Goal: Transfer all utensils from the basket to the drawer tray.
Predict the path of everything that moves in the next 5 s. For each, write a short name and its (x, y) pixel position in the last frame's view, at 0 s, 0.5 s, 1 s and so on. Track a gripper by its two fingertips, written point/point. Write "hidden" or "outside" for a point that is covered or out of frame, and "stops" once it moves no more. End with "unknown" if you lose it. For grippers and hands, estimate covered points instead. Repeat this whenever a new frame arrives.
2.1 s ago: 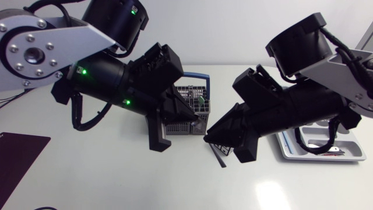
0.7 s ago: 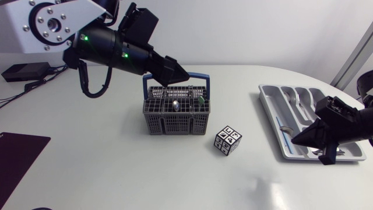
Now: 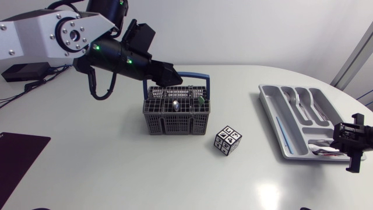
metal spoon: (177, 114) (177, 114) (177, 114) (177, 114) (177, 114) (177, 114) (178, 112) (174, 103) (175, 85) (190, 116) (209, 159)
robot's left gripper: (168, 76)/(184, 81) (164, 89)/(180, 94) (165, 100)/(179, 104) (168, 105)/(178, 107) (171, 100)/(180, 102) (179, 103)/(183, 104) (183, 103)/(184, 103) (177, 92)/(177, 92) (174, 74)/(174, 74) (190, 104)/(191, 104) (198, 163)/(198, 163)
robot's right gripper: (330, 148)/(330, 148) (334, 157)/(336, 144) (322, 150)/(331, 131) (290, 138)/(300, 115) (280, 139)/(290, 117) (279, 142)/(288, 119) (279, 144)/(288, 121) (277, 144)/(286, 120) (276, 148)/(285, 123) (241, 140)/(251, 114) (219, 163)/(221, 132)

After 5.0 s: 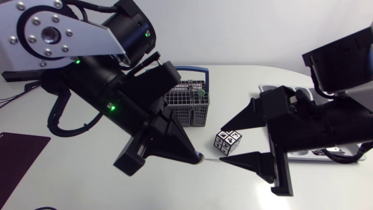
metal spoon: (209, 159) (210, 171) (212, 177) (235, 167) (282, 152) (316, 148) (333, 148) (330, 151) stops
robot's left gripper: (198, 163)/(198, 163) (199, 179)/(199, 179) (200, 180)/(200, 182) (214, 111)/(220, 129) (197, 92)/(207, 105) (192, 92)/(201, 105) (191, 91)/(201, 107) (193, 83)/(202, 100) (199, 87)/(203, 107) (203, 80)/(205, 99) (201, 82)/(202, 92)
robot's right gripper: (219, 163)/(221, 132) (217, 193)/(215, 175) (215, 183)/(215, 181) (231, 186)/(231, 186) (290, 156)/(290, 156) (326, 149)/(326, 149) (341, 151)/(341, 151) (343, 157)/(343, 146) (326, 154)/(331, 133) (300, 159)/(306, 136) (293, 163)/(298, 140)

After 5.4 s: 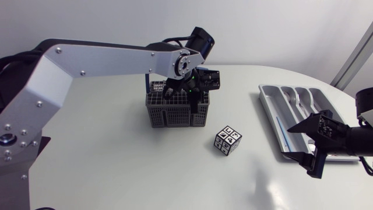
green plastic spoon: hidden hidden (202, 94) (201, 84) (204, 78) (212, 89) (219, 99) (221, 102) (224, 106) (250, 115) (282, 125)
robot's left gripper: (202, 89)/(202, 94) (202, 91)/(202, 92) (203, 88)/(203, 88) (203, 71)/(203, 71) (196, 66)/(196, 66) (205, 83)/(205, 83) (213, 86)/(213, 86) (217, 88)/(217, 88) (215, 88)/(219, 89) (194, 55)/(217, 59) (154, 45)/(179, 49)
robot's right gripper: (280, 156)/(287, 132) (269, 157)/(276, 134) (267, 161)/(274, 136) (265, 158)/(273, 133) (255, 148)/(267, 124) (227, 130)/(244, 107) (219, 115)/(234, 99) (218, 103)/(222, 98) (218, 104)/(219, 103) (225, 114)/(226, 113) (271, 126)/(272, 125)

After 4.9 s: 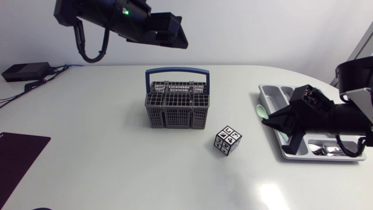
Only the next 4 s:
green plastic spoon: (272, 122) (314, 143) (337, 148) stops
robot's left gripper: (163, 42)/(189, 45) (129, 56)/(155, 66) (97, 61)/(127, 76) (72, 83)/(106, 99) (44, 94)/(82, 108) (46, 116)/(81, 123) (46, 127)/(79, 129) stops
robot's right gripper: (261, 123)/(262, 122) (302, 145)/(303, 143) (329, 149)/(329, 147) (331, 155)/(333, 142) (336, 145)/(345, 119) (308, 141)/(327, 117) (301, 128)/(337, 109) (301, 128)/(341, 117) (295, 129)/(331, 126)

